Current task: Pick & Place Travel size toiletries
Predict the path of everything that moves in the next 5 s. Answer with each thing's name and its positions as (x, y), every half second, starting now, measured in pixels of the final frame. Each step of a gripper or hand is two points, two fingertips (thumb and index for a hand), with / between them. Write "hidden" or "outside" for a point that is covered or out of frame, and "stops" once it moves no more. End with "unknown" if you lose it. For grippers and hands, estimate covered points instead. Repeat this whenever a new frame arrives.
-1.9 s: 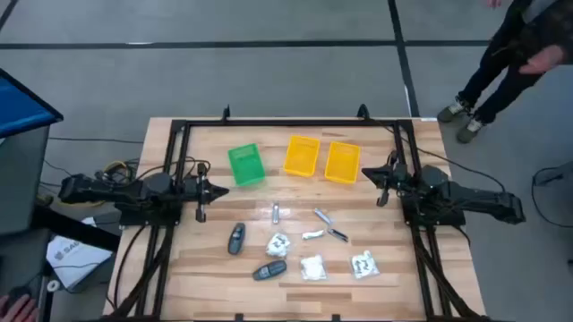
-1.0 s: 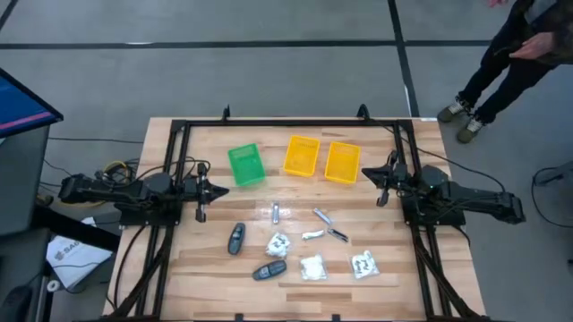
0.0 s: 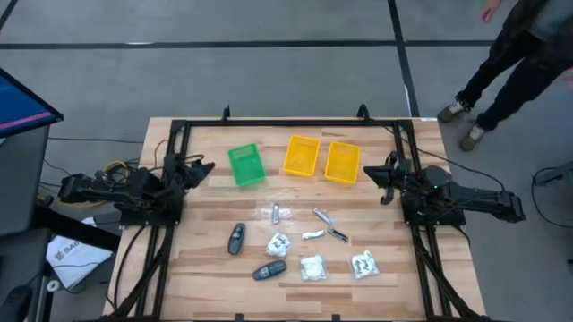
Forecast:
clear bag of white items with dark markings: (364, 265) (364, 265) (364, 265) (364, 265) (364, 265) (364, 265) hidden hidden (343, 220) (342, 181) (341, 155)
bystander's right hand (as seen in image): (562, 78)/(569, 86) (565, 122)/(560, 132) outside outside outside outside outside outside outside outside outside
robot's right gripper: (363, 168)/(363, 168) (381, 154)/(381, 154) (372, 156)/(373, 148) (383, 228)/(381, 214) (382, 275)/(379, 253) (369, 279)/(365, 258) (362, 274)/(360, 260) (362, 266)/(362, 266) (354, 253)/(354, 253) (341, 169)/(341, 169) (343, 152)/(343, 152)

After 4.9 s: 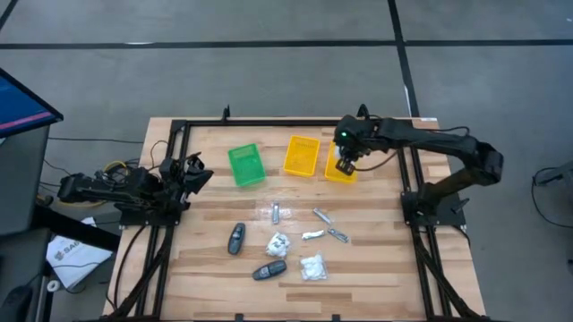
clear bag of white items with dark markings: (342, 153) (339, 164) stops
clear bag of white items: (312, 267) (312, 267) (312, 267) (312, 267) (312, 267) (312, 267) (312, 267) hidden (315, 200) (328, 157) (341, 148)
robot's right gripper: (344, 152)/(344, 151) (341, 158)/(342, 157) (340, 168)/(344, 157) (333, 215)/(333, 201) (333, 262)/(330, 245) (315, 278)/(312, 256) (315, 273)/(315, 256) (313, 264)/(313, 260) (311, 235)/(312, 232) (330, 156)/(331, 154) (339, 140)/(340, 139)

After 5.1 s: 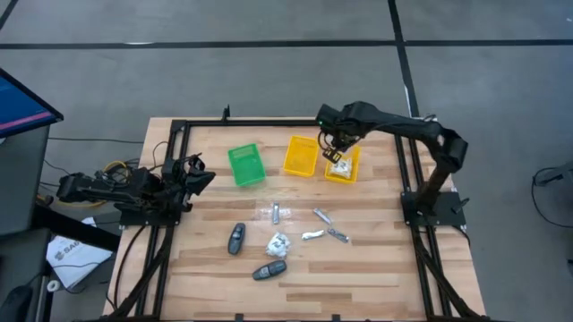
robot's right gripper: (340, 144)/(342, 142) (340, 152)/(343, 148) (335, 160)/(343, 150) (310, 193)/(314, 180) (293, 237)/(295, 221) (293, 255)/(293, 239) (288, 254)/(289, 239) (288, 254)/(290, 240) (289, 251)/(290, 245) (289, 249)/(289, 248) (282, 238)/(282, 238)

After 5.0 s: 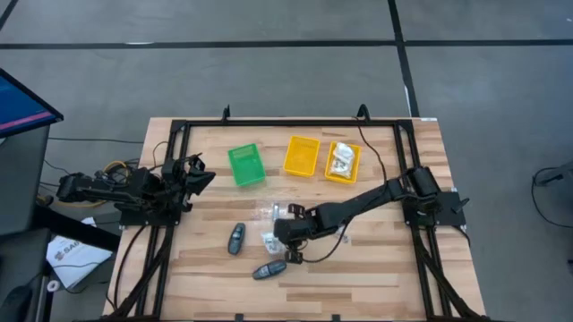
crumpled clear bag of white items: (273, 241) (283, 203) (330, 156) (334, 159) (338, 162) (341, 165) stops
robot's left gripper: (215, 174)/(215, 174) (215, 174)/(215, 174) (215, 174)/(215, 174) (215, 174)/(215, 174) (215, 174)/(215, 174) (215, 174)/(215, 174) (216, 169)/(215, 171) (251, 180)/(251, 184) (278, 189)/(278, 193) (282, 195)/(283, 200) (284, 200)/(284, 204)
robot's right gripper: (282, 238)/(282, 238) (291, 199)/(291, 199) (340, 152)/(340, 152) (354, 152)/(354, 152) (349, 160)/(349, 160) (350, 164)/(351, 161) (340, 154)/(348, 141) (369, 149)/(370, 138) (396, 168)/(396, 167) (405, 182)/(405, 181) (383, 208)/(383, 208)

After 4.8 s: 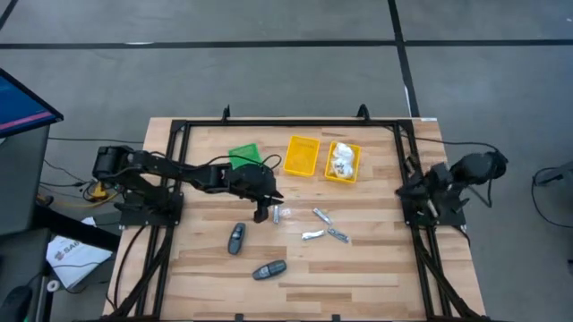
robot's left gripper: (284, 198)/(284, 202) (284, 199)/(284, 204) (289, 195)/(290, 198) (290, 178)/(291, 179) (303, 150)/(303, 150) (285, 185)/(287, 188) (272, 201)/(283, 211) (269, 204)/(281, 213) (268, 215)/(279, 223) (275, 213)/(278, 214) (282, 208)/(283, 208)
robot's right gripper: (394, 194)/(394, 194) (372, 220)/(372, 220) stops

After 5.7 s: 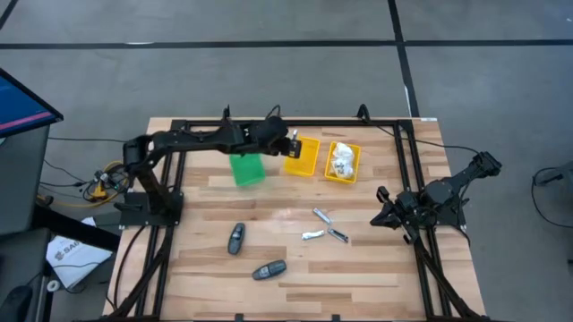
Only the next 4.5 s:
silver nail clipper: (294, 140) hidden hidden hidden (302, 164) stops
silver nail clipper: (312, 234) (312, 234) (312, 234) (312, 234) (312, 234) hidden hidden hidden (318, 194) (303, 140)
robot's left gripper: (292, 146)/(293, 146) (295, 158)/(295, 158) (295, 162)/(299, 164) (308, 166)/(313, 175) (321, 221)/(321, 234) (321, 226)/(321, 244) (318, 227)/(319, 238) (317, 230)/(318, 232) (323, 190)/(324, 192) (307, 136)/(308, 137)

